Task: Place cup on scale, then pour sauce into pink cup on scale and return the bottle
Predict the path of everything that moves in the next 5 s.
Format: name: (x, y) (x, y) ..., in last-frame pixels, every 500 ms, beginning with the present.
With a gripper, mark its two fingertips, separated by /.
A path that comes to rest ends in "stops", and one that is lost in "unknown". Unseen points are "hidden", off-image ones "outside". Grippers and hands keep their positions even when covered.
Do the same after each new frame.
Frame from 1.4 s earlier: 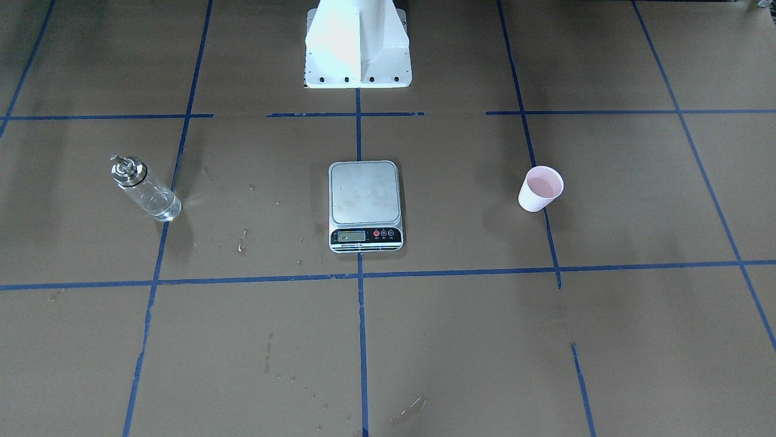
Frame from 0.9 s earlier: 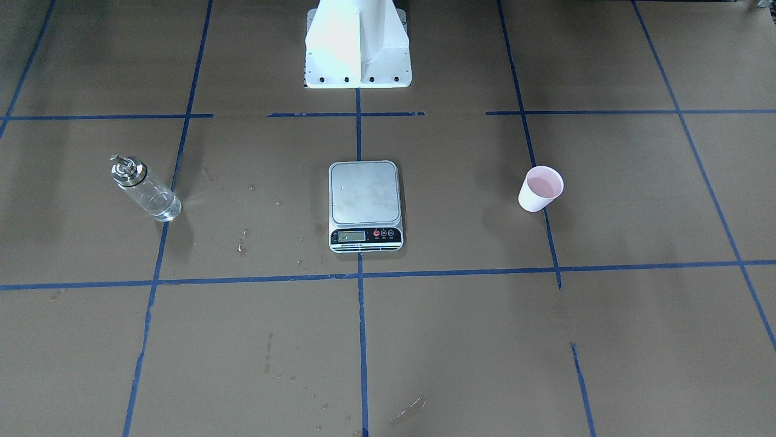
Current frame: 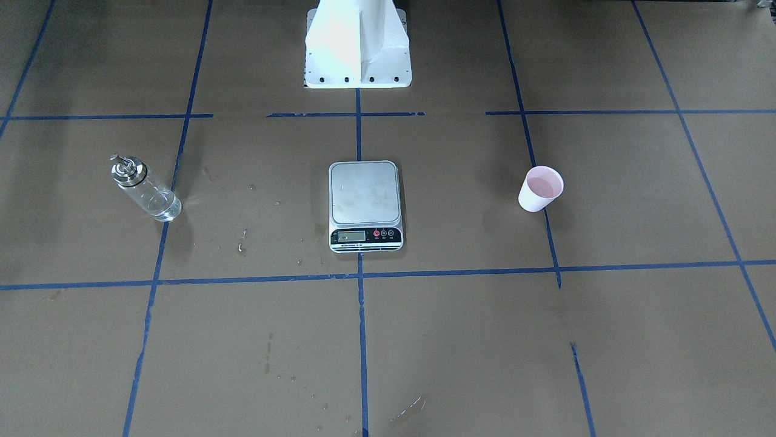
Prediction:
pink cup: (541, 189) (541, 189) (541, 189) (541, 189) (541, 189) (541, 189) (538, 189) (531, 189) (505, 188) (443, 184) (381, 179)
robot's left gripper: outside outside outside/(732, 129) (697, 177)/(653, 149) (628, 196)/(585, 183) (590, 194)/(552, 187) (575, 193)/(547, 189) (557, 193)/(556, 193) (528, 193)/(526, 193) (460, 181)/(458, 181) (394, 178)/(392, 178)

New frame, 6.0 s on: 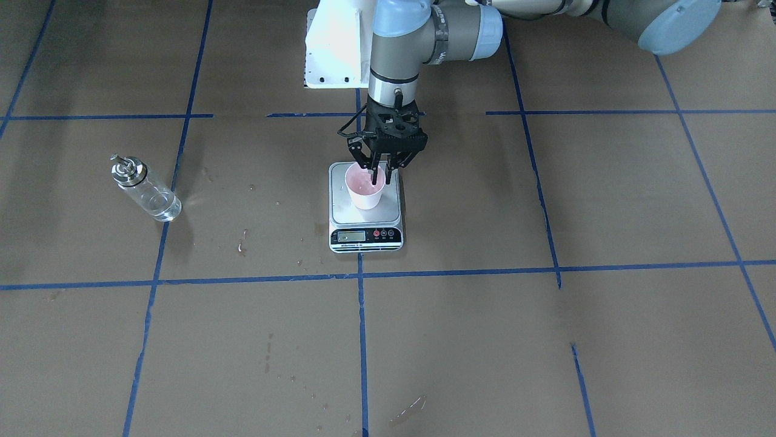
robot's left gripper: (386, 181)/(374, 182) (413, 167)/(379, 164) (522, 155)/(469, 142) (731, 175)/(661, 159) outside outside outside outside stops
robot's right gripper: outside outside outside outside outside outside (68, 125)/(19, 140) (119, 127)/(74, 140) (160, 132)/(116, 141) (172, 157)/(128, 163) (177, 170)/(132, 176)

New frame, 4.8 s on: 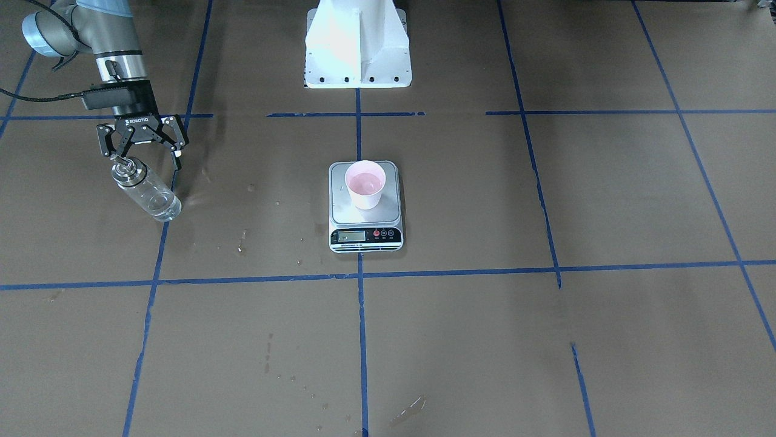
clear bottle with metal spout: (147, 189) (147, 189) (147, 189) (147, 189) (147, 188) (147, 187) (148, 175) (162, 176) (180, 185) (199, 194) (237, 186)
robot's right gripper: (178, 167)/(133, 173) (177, 177)/(133, 183) (174, 184)/(129, 190) (176, 189)/(130, 195) (175, 193)/(130, 199) (167, 199)/(134, 203) (170, 188)/(135, 194) (173, 180)/(134, 188) (180, 194)/(139, 199) (215, 209)/(180, 211) (271, 201)/(249, 195)

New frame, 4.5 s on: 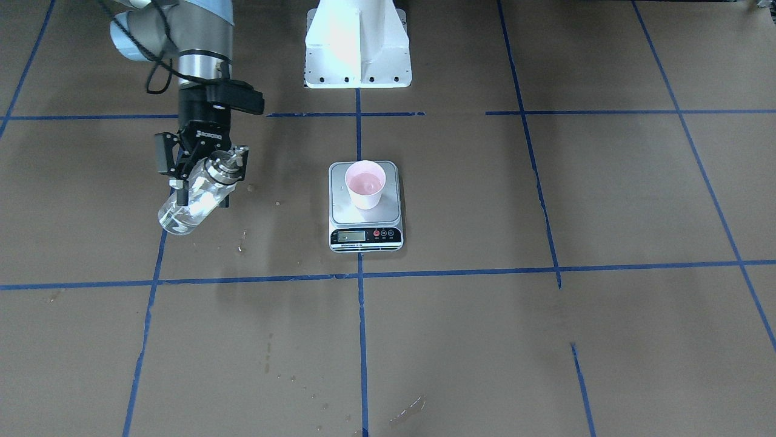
clear bottle with metal spout: (200, 194) (240, 186) (279, 177) stops
robot's right gripper: (221, 210)/(186, 210) (273, 200)/(252, 194) (287, 197)/(279, 189) (295, 207)/(294, 197) (292, 204)/(300, 193) (286, 202)/(300, 190) stops

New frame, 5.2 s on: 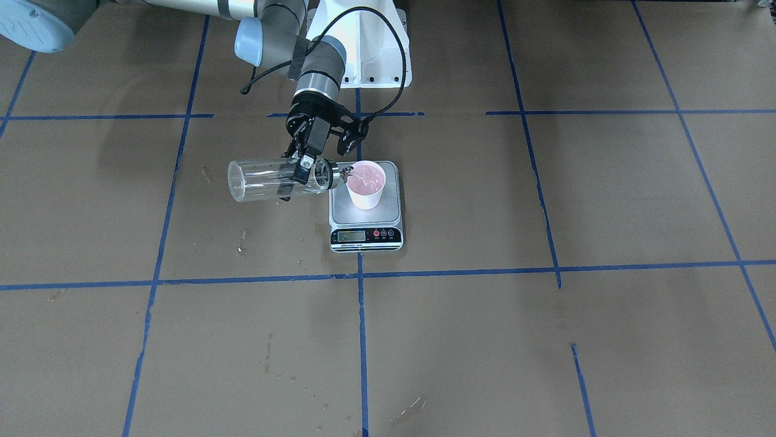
clear bottle with metal spout: (283, 178) (280, 180) (285, 178) (291, 176) (290, 173) (274, 169) (248, 170) (208, 180) (193, 183) (177, 186) (172, 188)
robot's right gripper: (284, 202)/(299, 190) (284, 202)/(297, 190) (287, 205)/(287, 194) (304, 201)/(287, 194) (318, 185)/(286, 184) (312, 174)/(275, 179) (271, 183)/(237, 189) (222, 194)/(188, 197) (202, 197)/(169, 198) (197, 199)/(163, 200) (186, 203)/(153, 202)

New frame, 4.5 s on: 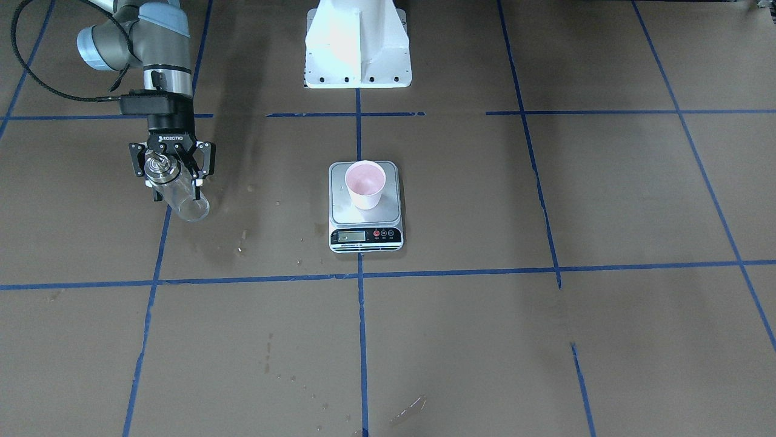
clear bottle with metal spout: (176, 186) (172, 188) (168, 190) (164, 192) stops
robot's right gripper: (196, 200)/(162, 200) (185, 203)/(152, 202) (184, 204)/(151, 203) (184, 204)/(150, 204) (190, 200)/(143, 199) (188, 202)/(141, 200) (188, 200)/(142, 199) (189, 195)/(143, 194) (193, 187)/(148, 187) (184, 168)/(139, 170) (136, 155)/(90, 158)

